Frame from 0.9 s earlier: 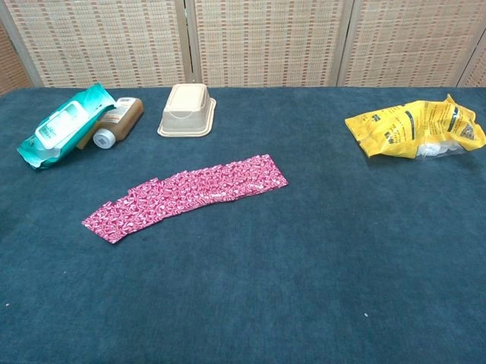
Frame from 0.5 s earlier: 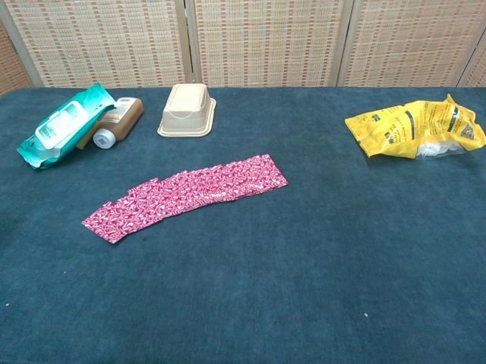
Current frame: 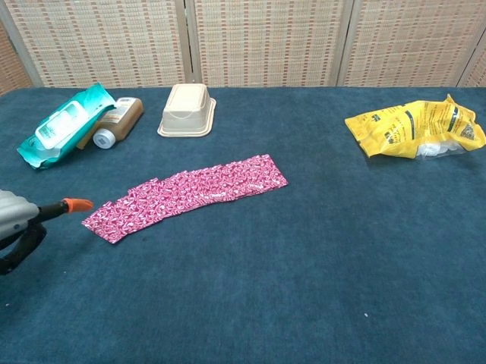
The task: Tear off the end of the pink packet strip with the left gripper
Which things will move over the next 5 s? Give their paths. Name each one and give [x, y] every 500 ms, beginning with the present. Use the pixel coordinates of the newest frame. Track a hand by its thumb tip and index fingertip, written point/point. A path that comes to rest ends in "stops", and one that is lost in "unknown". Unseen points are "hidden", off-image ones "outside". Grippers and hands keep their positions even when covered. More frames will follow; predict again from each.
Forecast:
pink patterned packet: [109, 223] [109, 223] [101, 219] [57, 222] [32, 220] hidden hidden hidden hidden [33, 221] [31, 219]
pink patterned packet: [140, 211] [140, 211] [140, 211] [140, 211] [140, 211] [140, 211] [140, 211] [141, 211] [124, 213] [85, 223] [57, 234]
left robot hand: [41, 227]/[92, 205] [71, 236]/[118, 217] [51, 246]/[104, 221] [2, 254]/[58, 225] [0, 237]/[48, 210] [62, 231]/[111, 211] [78, 224]/[125, 206] [90, 234]/[137, 213] [71, 241]/[122, 217] [34, 257]/[89, 228] [8, 272]/[66, 238]

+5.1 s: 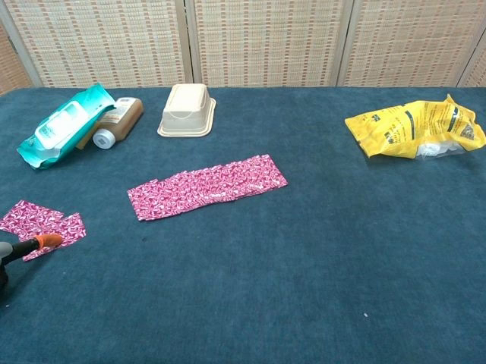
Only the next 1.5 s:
pink patterned packet: [52, 237] [23, 249] [17, 253] [17, 253]
left robot hand: [3, 275]/[62, 240] [0, 288]/[27, 254] [0, 261]/[9, 229] [0, 224]/[13, 194]

